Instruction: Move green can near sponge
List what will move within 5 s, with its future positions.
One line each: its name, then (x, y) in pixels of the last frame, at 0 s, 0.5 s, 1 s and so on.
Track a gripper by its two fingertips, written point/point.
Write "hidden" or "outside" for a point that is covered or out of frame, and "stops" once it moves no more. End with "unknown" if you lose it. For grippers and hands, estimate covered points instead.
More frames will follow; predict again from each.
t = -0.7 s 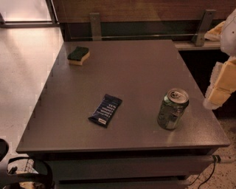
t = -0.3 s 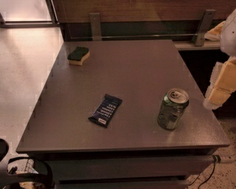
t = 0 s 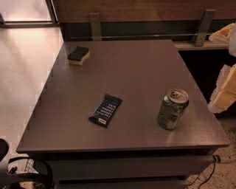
robot gripper: (211, 109)/(210, 38) (223, 122)/(220, 49) (222, 137)/(221, 64) (210, 141)/(213, 71) (202, 138)/(207, 72) (198, 136)/(204, 73) (192, 136)/(199, 77) (185, 138)/(193, 82) (176, 135)/(184, 86) (168, 129)/(176, 90) (163, 117)/(172, 97)

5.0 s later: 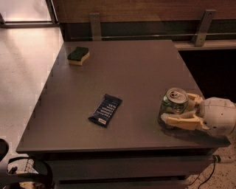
green soda can: (173, 109) (172, 97) (172, 85) (167, 69) (154, 53) (139, 47) (124, 42) (111, 42) (102, 46) (96, 51) (95, 51)
robot gripper: (163, 117)/(172, 97) (162, 104)/(171, 86) (162, 91)/(171, 76) (158, 73)/(166, 60) (146, 55)/(154, 45) (131, 50)/(138, 40) (116, 45)/(123, 36) (104, 46)/(110, 35) (95, 49)/(101, 39) (89, 53)/(95, 44) (88, 53)/(93, 44)

